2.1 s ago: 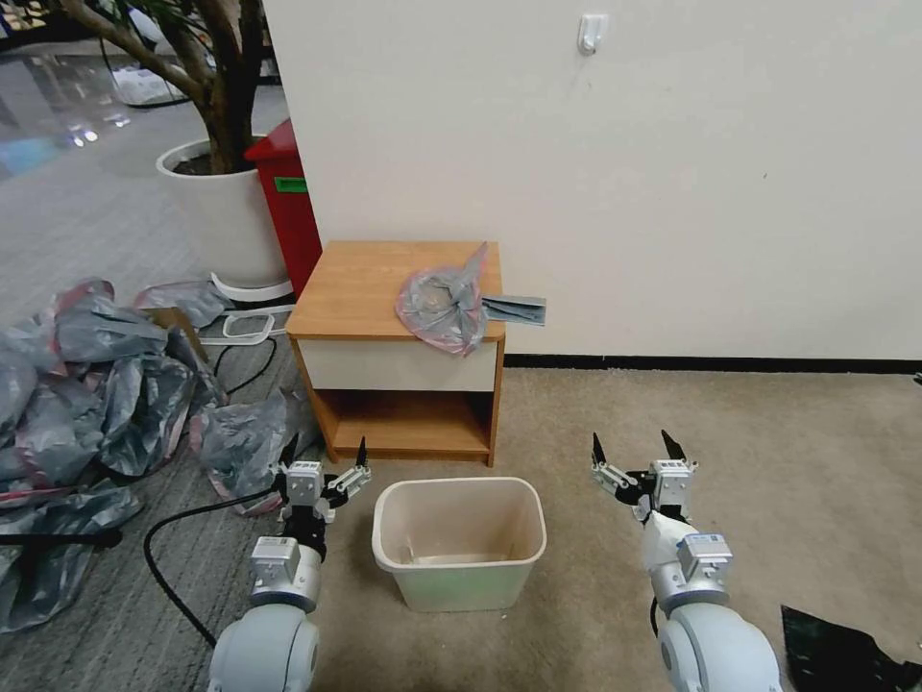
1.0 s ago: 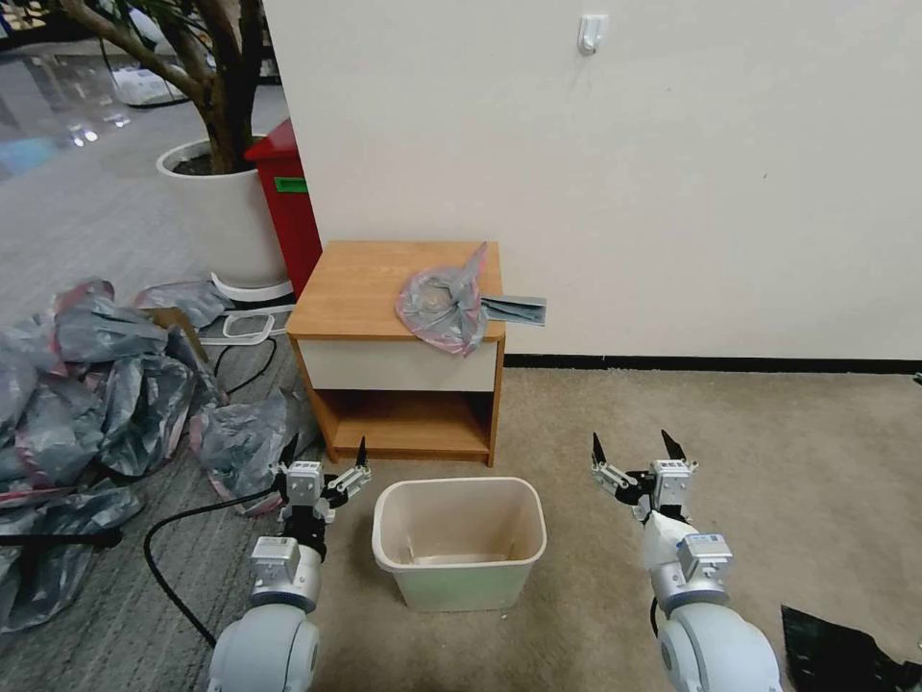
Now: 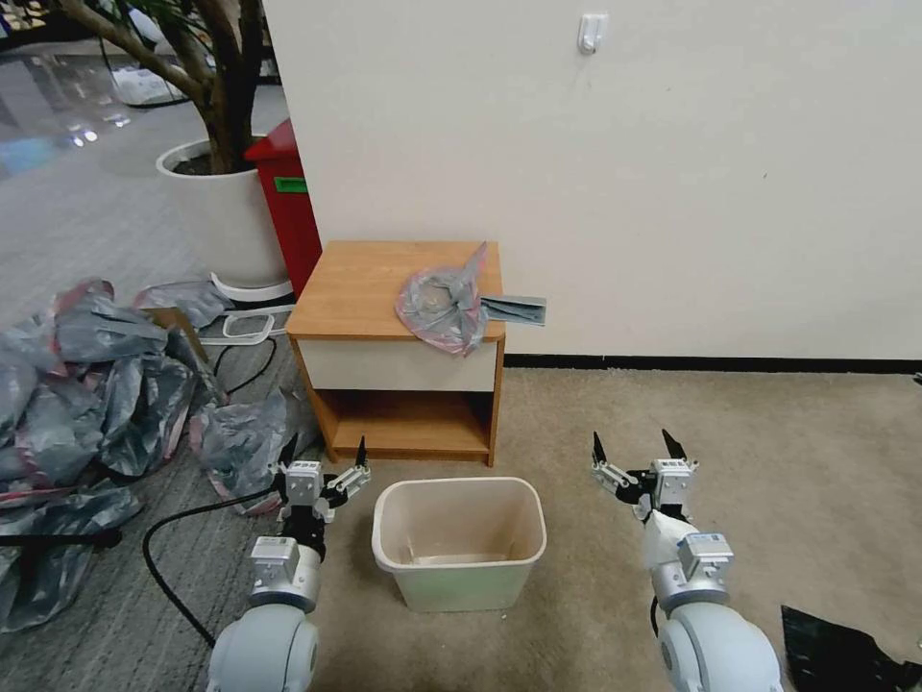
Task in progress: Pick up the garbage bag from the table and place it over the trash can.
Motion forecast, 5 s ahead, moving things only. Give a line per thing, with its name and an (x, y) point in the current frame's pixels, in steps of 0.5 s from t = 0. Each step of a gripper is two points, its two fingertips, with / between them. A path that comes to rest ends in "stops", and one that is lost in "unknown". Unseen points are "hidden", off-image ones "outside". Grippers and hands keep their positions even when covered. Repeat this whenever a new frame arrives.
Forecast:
gray garbage bag with pink trim: (452, 304) (452, 304) (452, 304) (452, 304) (452, 304) (452, 304) (452, 305) (443, 328) (409, 405) (407, 481) (401, 511)
robot's left gripper: (297, 434)/(363, 436) (232, 425)/(312, 421) (223, 428)/(308, 428) (225, 434)/(309, 434) (225, 440)/(309, 440) (225, 438)/(309, 437) (228, 429)/(312, 429) (232, 421)/(317, 422) (236, 415)/(321, 417) stops
robot's right gripper: (665, 431)/(597, 432) (681, 410)/(607, 400) (651, 408)/(588, 391) (555, 364)/(535, 323) (519, 325)/(510, 279) (516, 311)/(509, 277) (516, 303)/(514, 294) (512, 306)/(512, 305) (473, 388)/(473, 388) (464, 444)/(464, 444) (465, 485)/(464, 484)

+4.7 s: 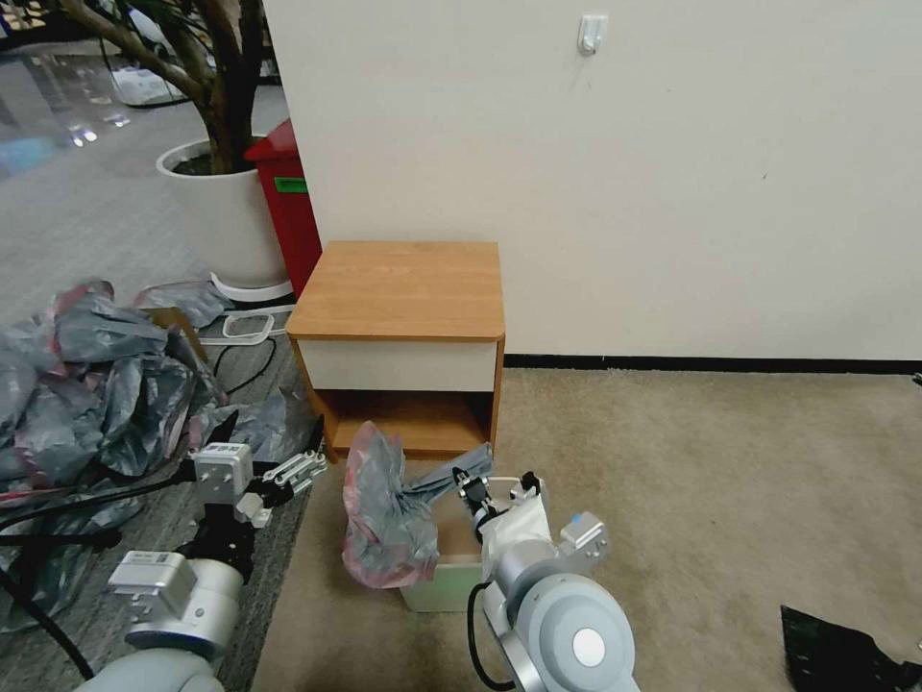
gray garbage bag with pink trim: (401, 506) (402, 514) (403, 515) (405, 514) (406, 513) (408, 513) (409, 513) (415, 512) (416, 512) (421, 504) (427, 492)
cream plastic trash can: (460, 542) (460, 542) (460, 542) (460, 542) (460, 542) (460, 542) (460, 542) (460, 542) (457, 543) (462, 527) (468, 514)
robot's left gripper: (241, 412)/(324, 415) (242, 414)/(325, 417) (245, 418)/(327, 421) (308, 455)/(382, 463) (326, 486)/(381, 490) (342, 489)/(392, 494) (361, 499)/(395, 503) (371, 504)/(401, 508) (371, 519)/(399, 520) (384, 518)/(393, 518) (383, 461)/(387, 461)
robot's right gripper: (455, 470)/(455, 470) (471, 496)/(465, 486) (504, 522)/(482, 481) (542, 505)/(509, 454) (548, 509)/(514, 459) (552, 515)/(518, 464) (557, 520)/(523, 468) (561, 523)/(527, 472) (565, 527)/(531, 475) (569, 518)/(531, 469) (494, 503)/(445, 474)

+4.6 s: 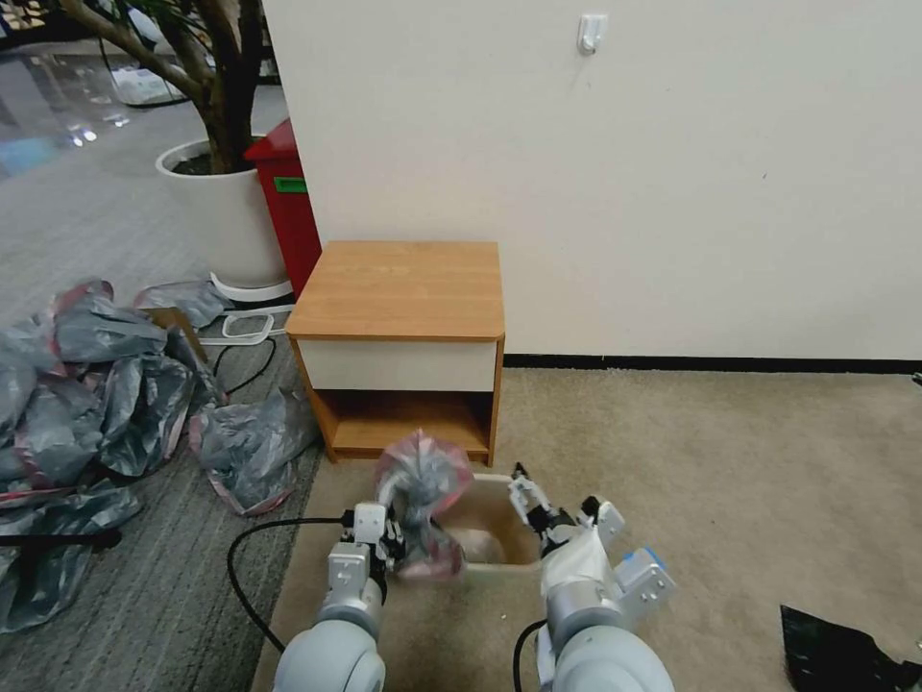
gray garbage bag with pink trim: (422, 502) (429, 490) (435, 478) (438, 475) (438, 479) (450, 474) (461, 473) (464, 465) (454, 449) (446, 443) (442, 439)
cream plastic trash can: (464, 523) (469, 512) (475, 501) (476, 497) (475, 498) (475, 497) (471, 486) (464, 471) (452, 457) (443, 451) (437, 446)
robot's left gripper: (387, 509)/(393, 509) (385, 457)/(389, 457) (397, 453)/(401, 453) (399, 458)/(403, 458) (398, 462)/(402, 462) (400, 465)/(404, 465) (394, 458)/(398, 458) (383, 445)/(387, 444) (373, 444)/(376, 443) (359, 432)/(363, 431) (357, 425)/(361, 425)
robot's right gripper: (565, 513)/(524, 467) (488, 494)/(439, 467) (494, 470)/(453, 445) (485, 457)/(470, 448) (479, 454)/(478, 454) (514, 402)/(514, 402) (553, 402)/(553, 401) (575, 417)/(575, 417) (595, 412)/(575, 396) (553, 493)/(504, 458) (531, 500)/(484, 461)

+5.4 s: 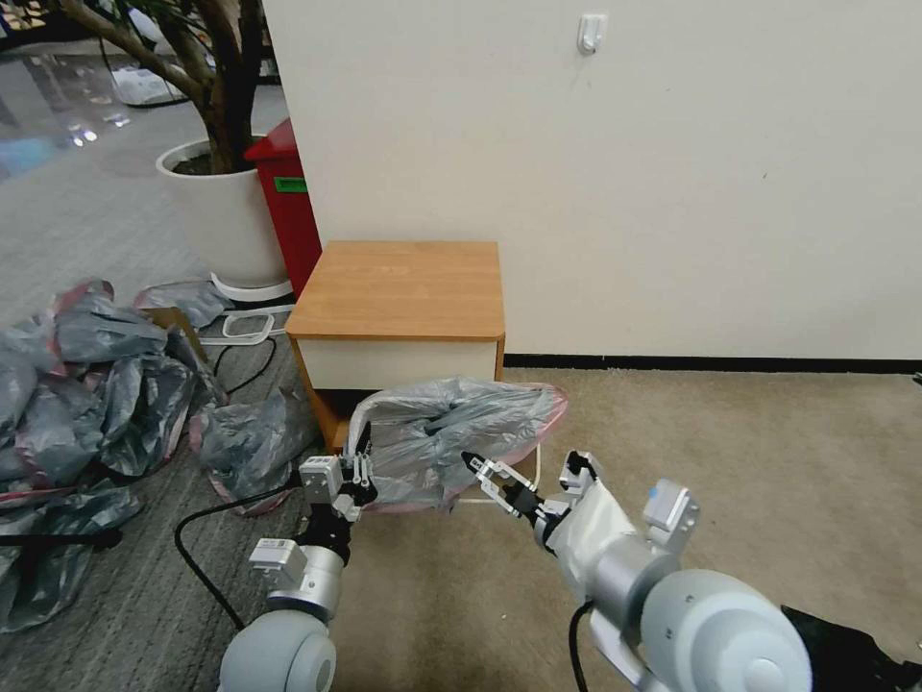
gray garbage bag with pink trim: (451, 440) (458, 441) (456, 441) (443, 432) (438, 437) (445, 432) (433, 437) (428, 447) (433, 448) stops
cream plastic trash can: (445, 447) (450, 447) (449, 447) (433, 438) (427, 437) (432, 437) (422, 440) (418, 451) (423, 452) stops
robot's left gripper: (364, 423)/(368, 422) (371, 419)/(375, 419) (370, 423)/(374, 422) (352, 430)/(356, 429) (347, 432)/(351, 431) (352, 431)/(355, 430) (344, 436)/(347, 435) (332, 449)/(335, 448) (341, 453)/(344, 451) (348, 450)/(351, 448) (351, 452)/(353, 450)
robot's right gripper: (507, 490)/(466, 456) (497, 479)/(480, 465) (488, 469)/(487, 469) (505, 467)/(505, 467) (508, 489)/(508, 489) (524, 478)/(524, 478) (544, 475)/(535, 470) (570, 455)/(537, 432) (550, 423)/(513, 400) (531, 419)/(511, 402) (524, 410)/(521, 408)

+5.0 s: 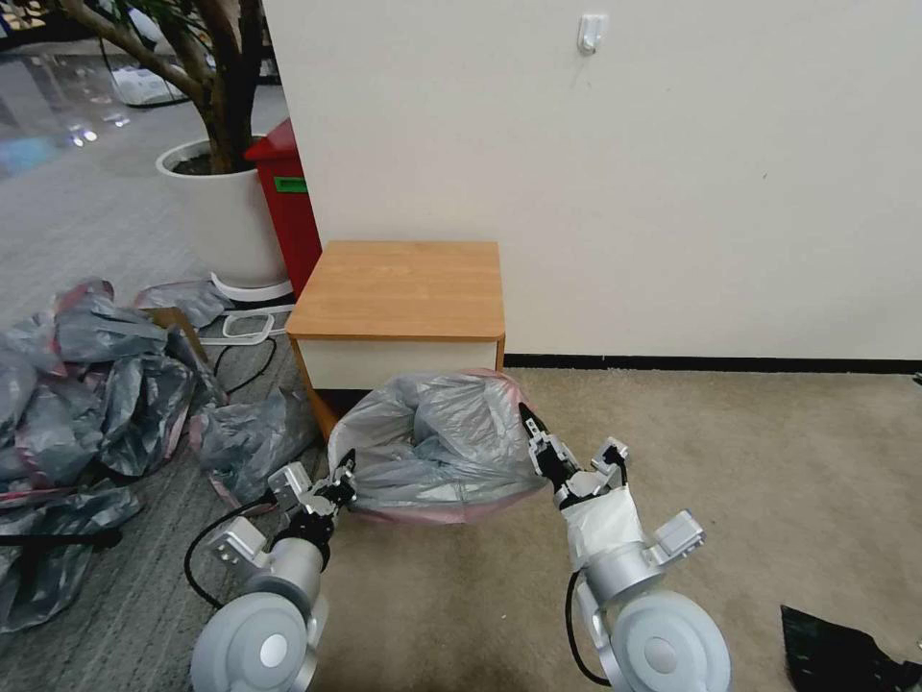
gray garbage bag with pink trim: (439, 447) (443, 445) (447, 443) (446, 445) (440, 445) (428, 454) (426, 459) (432, 458) (440, 458) (450, 460) (461, 465)
cream plastic trash can: (429, 450) (433, 449) (436, 448) (441, 449) (435, 447) (424, 454) (424, 459) (432, 458) (440, 458) (450, 460) (461, 465)
robot's left gripper: (351, 452)/(353, 450) (356, 455)/(359, 453) (361, 456)/(364, 454) (366, 450)/(369, 448) (365, 447)/(368, 445) (343, 453)/(346, 451) (353, 447)/(357, 446) (355, 427)/(359, 426) (362, 424)/(366, 424) (371, 420)/(375, 421) (387, 422)/(391, 423)
robot's right gripper: (524, 410)/(521, 408) (528, 394)/(527, 394) (537, 394)/(537, 394) (531, 432)/(531, 432) (538, 439)/(536, 438) (564, 387)/(540, 375) (471, 387)/(435, 414) (436, 450)/(432, 455) (430, 445)/(429, 445) (440, 449)/(440, 449) (444, 449)/(444, 449)

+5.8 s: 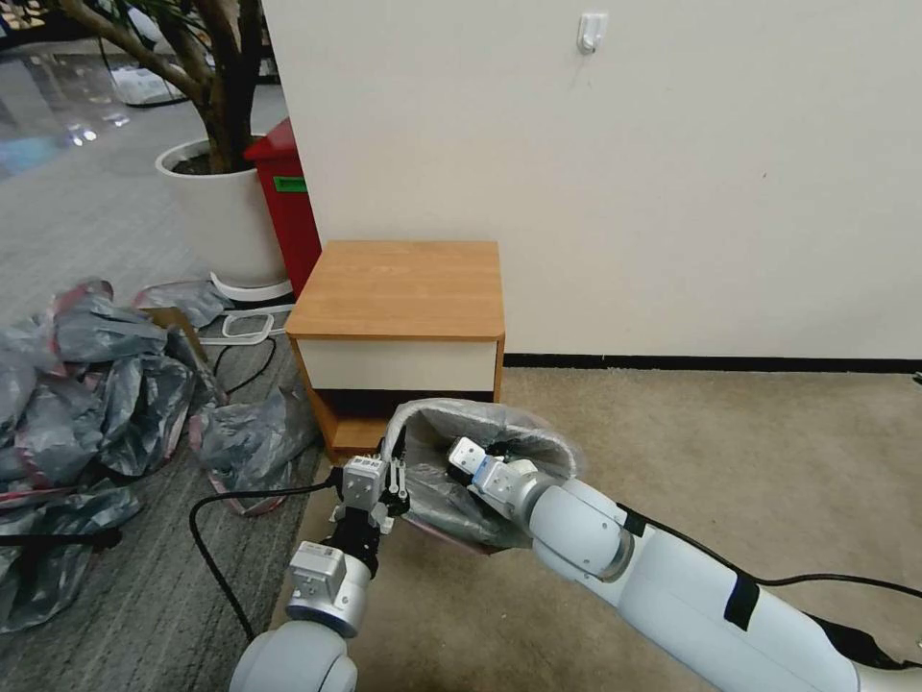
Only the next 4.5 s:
gray garbage bag with pink trim: (480, 473) (491, 476) (499, 480) (498, 479) (477, 472) (467, 485) (473, 510) (479, 532) (478, 555) (471, 561)
cream plastic trash can: (480, 473) (486, 476) (490, 479) (487, 478) (466, 472) (457, 485) (460, 511) (465, 537) (465, 562) (460, 567)
robot's left gripper: (400, 425)/(404, 425) (405, 427)/(410, 427) (412, 428)/(416, 429) (405, 431)/(409, 432) (384, 436)/(388, 436) (377, 459)/(381, 458) (377, 490)/(381, 489) (387, 514)/(391, 513) (388, 536)/(391, 535) (370, 536)/(396, 530)
robot's right gripper: (454, 448)/(454, 448) (458, 451)/(458, 452) (463, 451)/(463, 451) (463, 453)/(463, 453) (456, 455)/(456, 456) (461, 439)/(461, 439) (531, 380)/(518, 386) (623, 404)/(567, 413) (668, 425)/(592, 431) (666, 427)/(591, 433)

